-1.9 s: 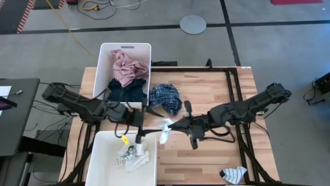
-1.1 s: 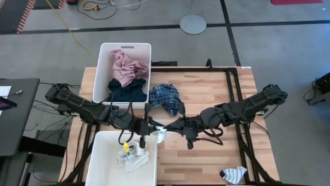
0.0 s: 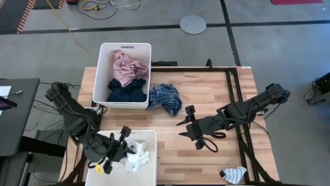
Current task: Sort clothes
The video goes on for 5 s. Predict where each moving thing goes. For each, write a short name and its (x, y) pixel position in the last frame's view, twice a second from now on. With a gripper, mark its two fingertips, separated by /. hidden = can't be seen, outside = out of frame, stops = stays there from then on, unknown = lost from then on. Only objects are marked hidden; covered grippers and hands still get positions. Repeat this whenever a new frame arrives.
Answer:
white sock: (133, 159) (133, 163) (145, 165) stops
robot's left gripper: (136, 155)/(136, 156) (134, 158)/(134, 159) (136, 155)/(133, 161) (136, 154)/(133, 161) (139, 154)/(136, 161) (140, 151)/(138, 158) (139, 146)/(137, 153) (136, 138)/(135, 144) (134, 127)/(133, 134) (129, 122)/(128, 129) (131, 124)/(130, 131)
robot's right gripper: (178, 134)/(176, 125) (191, 136)/(190, 127) (199, 145)/(198, 136) (204, 154)/(203, 145) (204, 158)/(203, 149) (192, 149)/(193, 139) (185, 129)/(187, 120) (183, 108)/(186, 100) (179, 97)/(182, 88) (174, 107)/(175, 98) (170, 107)/(173, 93)

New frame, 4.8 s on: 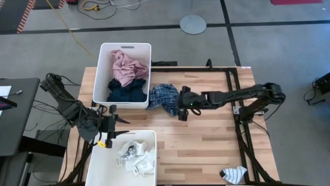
blue plaid shorts: (166, 99) (165, 98) (165, 97) (165, 95) (165, 94) (166, 94) (168, 100) (168, 103) (170, 105) (171, 105) (173, 106)
robot's left gripper: (131, 124)/(130, 131) (132, 126)/(131, 133) (132, 126)/(131, 133) (132, 126)/(132, 133) (134, 126)/(133, 133) (136, 121)/(136, 128) (143, 108)/(144, 124) (160, 102)/(160, 118) (172, 101)/(173, 115) (176, 104)/(176, 109) (175, 106)/(175, 109)
robot's right gripper: (172, 109)/(174, 97) (168, 106)/(170, 93) (168, 111)/(170, 99) (171, 104)/(174, 97) (172, 102)/(173, 102) (174, 96)/(174, 96) (180, 100)/(180, 99) (178, 105)/(178, 105) (177, 111)/(177, 111) (177, 114)/(177, 113) (178, 114)/(178, 112)

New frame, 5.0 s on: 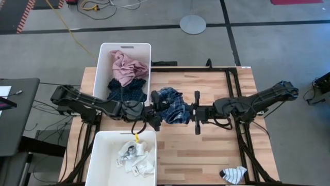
blue plaid shorts: (173, 106) (160, 94) (146, 82) (142, 74) (138, 67) (135, 62) (135, 64) (134, 64) (131, 68) (129, 73) (129, 74)
robot's left gripper: (175, 106)/(175, 109) (169, 102)/(170, 104) (146, 79)/(147, 81) (124, 61)/(125, 63) (124, 54)/(124, 57) (128, 59)/(128, 62) (129, 65)/(129, 68) (127, 62)/(128, 67) (123, 66)/(125, 72) (128, 70)/(130, 76) (129, 68)/(131, 73)
robot's right gripper: (178, 114)/(178, 112) (181, 121)/(181, 110) (192, 126)/(191, 114) (196, 132)/(194, 121) (196, 134)/(194, 123) (195, 137)/(193, 126) (196, 139)/(194, 128) (196, 139)/(194, 128) (195, 137)/(193, 126) (194, 136)/(193, 125) (195, 139)/(194, 128)

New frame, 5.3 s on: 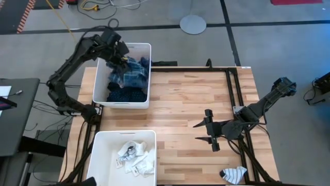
striped sock: (233, 175) (233, 175) (233, 175) (233, 175) (233, 175) (233, 175) (233, 175) (232, 175) (232, 174) (224, 169) (212, 152)
robot's left gripper: (126, 60)/(130, 66) (124, 64)/(127, 72) (140, 75)/(140, 85) (157, 112)/(153, 124) (171, 137)/(165, 147) (177, 142)/(170, 152) stops
robot's right gripper: (195, 138)/(194, 127) (196, 139)/(194, 128) (197, 140)/(195, 129) (209, 151)/(208, 141) (223, 162)/(223, 153) (230, 176)/(232, 167) (232, 175)/(235, 166) (231, 176)/(234, 168) (232, 175)/(233, 171) (223, 166)/(223, 166) (208, 150)/(208, 150)

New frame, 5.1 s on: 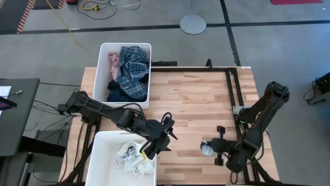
striped sock: (209, 148) (196, 144) (188, 141) (185, 138) (184, 136) (180, 135) (171, 126) (154, 111) (137, 129) (128, 148) (129, 151)
robot's left gripper: (177, 140)/(171, 150) (181, 138)/(175, 148) (184, 136)/(177, 146) (183, 136)/(177, 145) (182, 138)/(181, 141) (182, 139)/(182, 139) (173, 120)/(173, 120) (161, 108)/(161, 108) (140, 128)/(140, 128) (130, 148)/(130, 148) (134, 153)/(134, 153)
robot's right gripper: (205, 145)/(205, 145) (190, 140)/(190, 140) (182, 135)/(182, 135) (179, 134)/(179, 134) (178, 133)/(178, 133) (179, 134)/(179, 133) (179, 135)/(179, 131) (181, 136)/(181, 128) (181, 135)/(181, 128) (182, 135)/(182, 128) (183, 145)/(182, 138)

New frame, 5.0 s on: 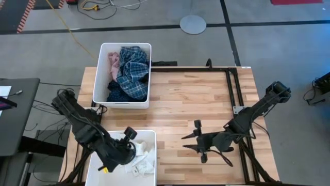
striped sock: (129, 151) (130, 150) (132, 149) (136, 148) stops
robot's left gripper: (134, 153)/(134, 153) (134, 147)/(134, 147) (135, 140)/(134, 144) (137, 137)/(135, 145) (131, 122)/(131, 131) (120, 123)/(118, 132) (118, 110)/(119, 119) (117, 103)/(120, 110) (119, 106)/(121, 111) (110, 121)/(109, 128) (99, 133)/(96, 139)
robot's right gripper: (183, 145)/(182, 138) (184, 146)/(183, 139) (180, 138)/(179, 132) (178, 136)/(177, 130) (179, 136)/(177, 129) (193, 132)/(191, 125) (204, 122)/(203, 115) (210, 116)/(210, 109) (214, 118)/(214, 111) (217, 121)/(217, 115) (220, 125)/(219, 119)

